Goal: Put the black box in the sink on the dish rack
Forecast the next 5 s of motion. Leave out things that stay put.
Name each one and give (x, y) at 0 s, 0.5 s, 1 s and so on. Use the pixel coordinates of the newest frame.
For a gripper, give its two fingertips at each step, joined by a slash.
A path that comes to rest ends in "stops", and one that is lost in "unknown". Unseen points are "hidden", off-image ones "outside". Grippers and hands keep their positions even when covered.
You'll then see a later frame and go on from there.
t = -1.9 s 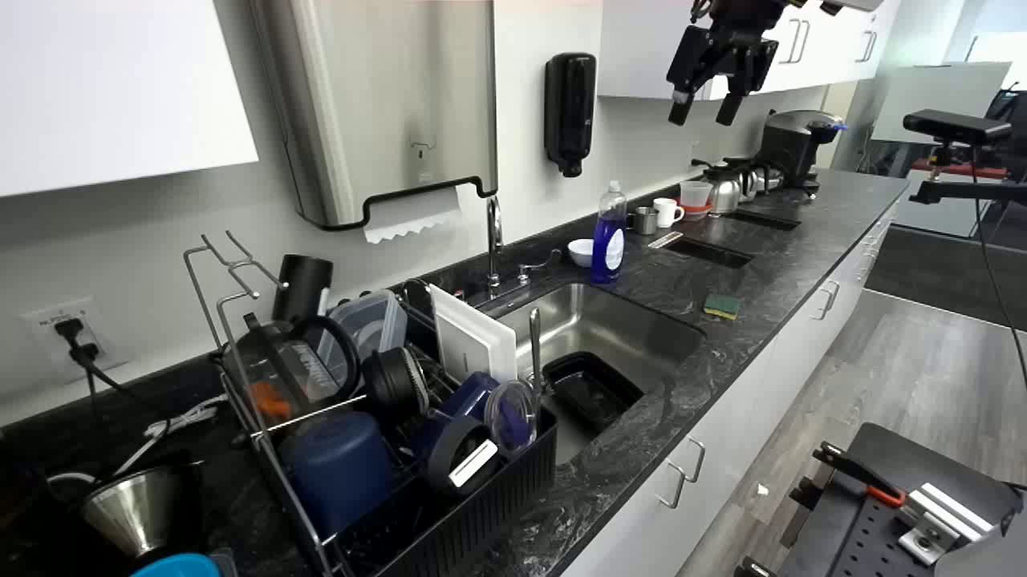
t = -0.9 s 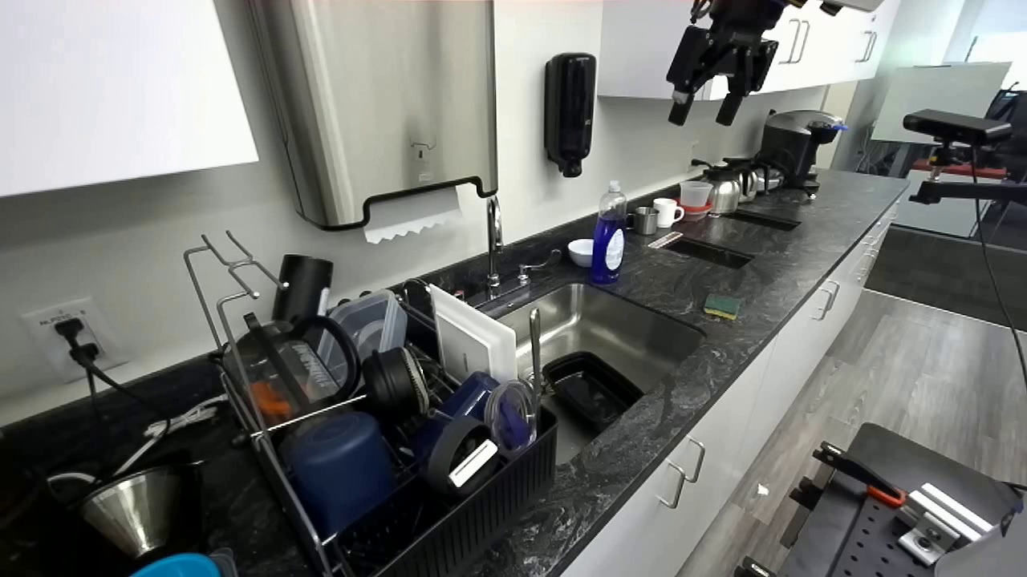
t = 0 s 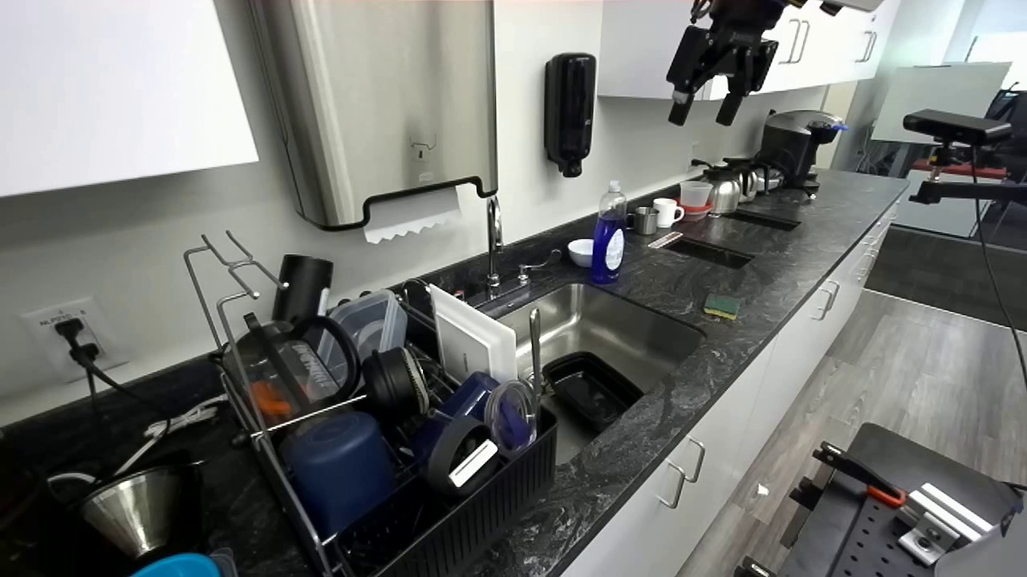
gripper: (720, 121)/(678, 122) (720, 122)/(677, 122) (710, 167)/(669, 170) (702, 216)/(663, 224) (681, 254)/(644, 265) (661, 278)/(626, 291) (635, 291)/(601, 305) (619, 304)/(587, 318) (616, 321)/(584, 337) stops

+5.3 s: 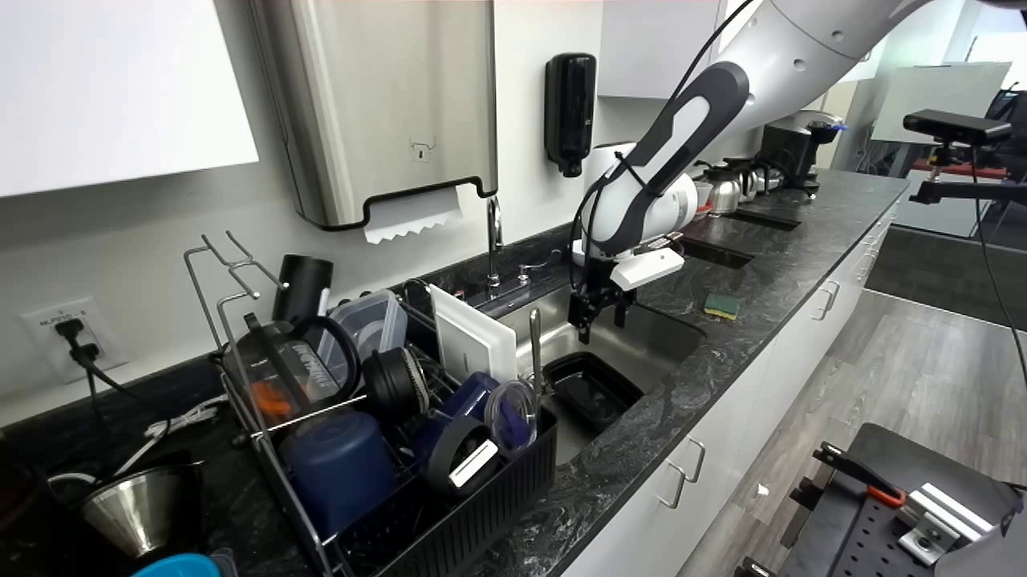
black plastic box: (591, 397) (591, 397) (591, 397) (591, 397) (591, 397) (589, 398) (588, 399) (589, 391) (594, 367) (599, 343) (596, 332)
gripper: (616, 326)/(585, 341) (616, 353)/(585, 369) (599, 371)/(569, 387) (579, 380)/(547, 394) (567, 380)/(536, 394) (563, 380)/(538, 392) (552, 393)/(543, 398) (545, 382)/(545, 382) (542, 344)/(541, 345) (557, 334)/(556, 334) (555, 325)/(554, 325)

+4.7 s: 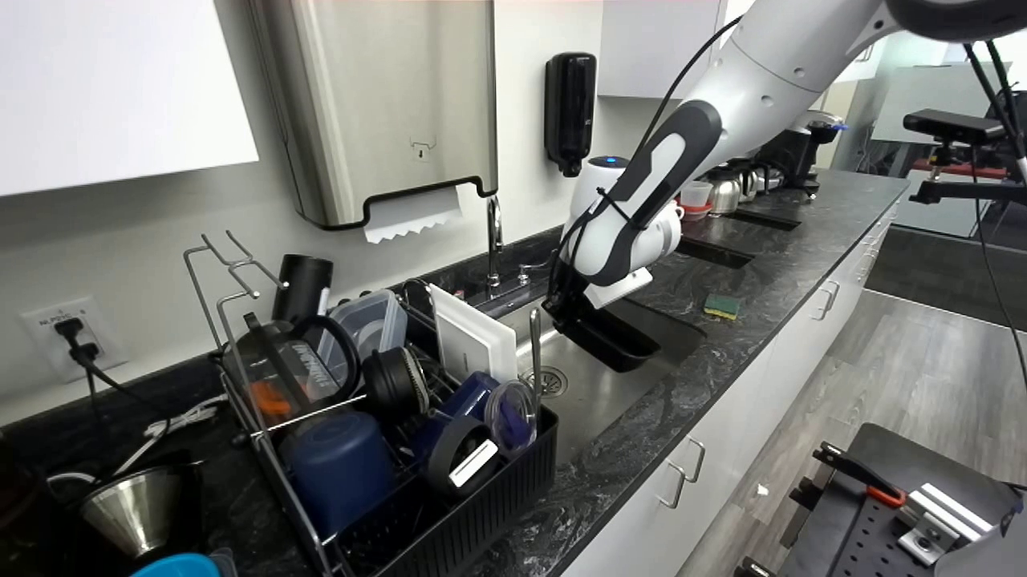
black plastic box: (602, 332) (591, 332) (589, 333) (596, 329) (598, 326) (590, 321) (581, 315) (576, 313) (576, 313) (562, 304) (542, 284)
gripper: (560, 329)/(560, 329) (546, 324)/(545, 324) (547, 319)/(547, 320) (558, 318)/(558, 318) (559, 311)/(559, 311) (548, 297)/(548, 297) (551, 290)/(551, 289) (551, 291)/(551, 290) (551, 291)/(551, 290) (547, 289)/(548, 289) (538, 269)/(539, 269)

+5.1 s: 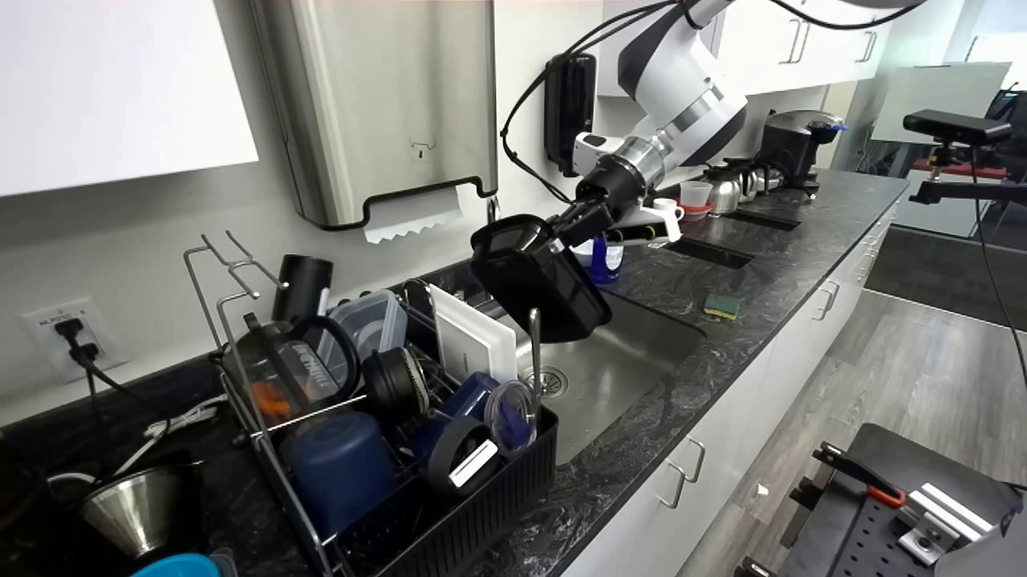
black plastic box: (539, 280) (517, 250) (504, 231) (478, 228) (448, 228) (420, 234) (401, 258) (393, 277) (407, 295) (413, 307) (413, 309)
gripper: (535, 264)/(536, 264) (519, 234)/(520, 234) (508, 216)/(509, 217) (487, 213)/(489, 213) (450, 209)/(452, 209) (414, 220)/(415, 220) (377, 242)/(378, 243) (359, 255)/(359, 256) (384, 279)/(384, 279) (389, 296)/(389, 296) (391, 302)/(391, 304)

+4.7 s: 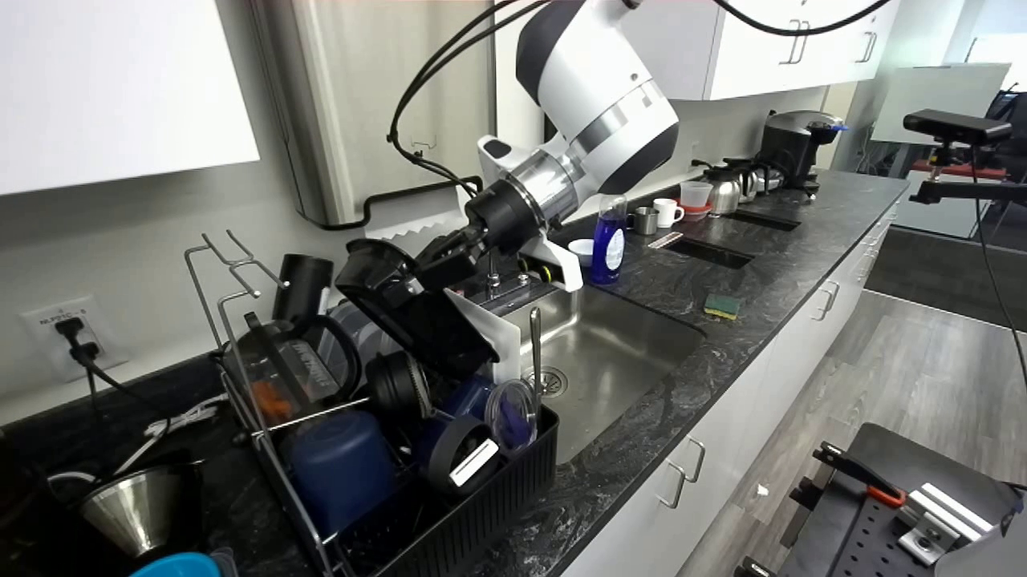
gripper: (391, 301)/(391, 301) (394, 306)/(397, 313) (404, 295)/(416, 313) (424, 267)/(442, 289) (453, 252)/(469, 273) (480, 241)/(491, 261) (510, 244)/(511, 264) (545, 264)/(535, 284) (574, 280)/(558, 299) (598, 279)/(577, 298) (605, 270)/(584, 292)

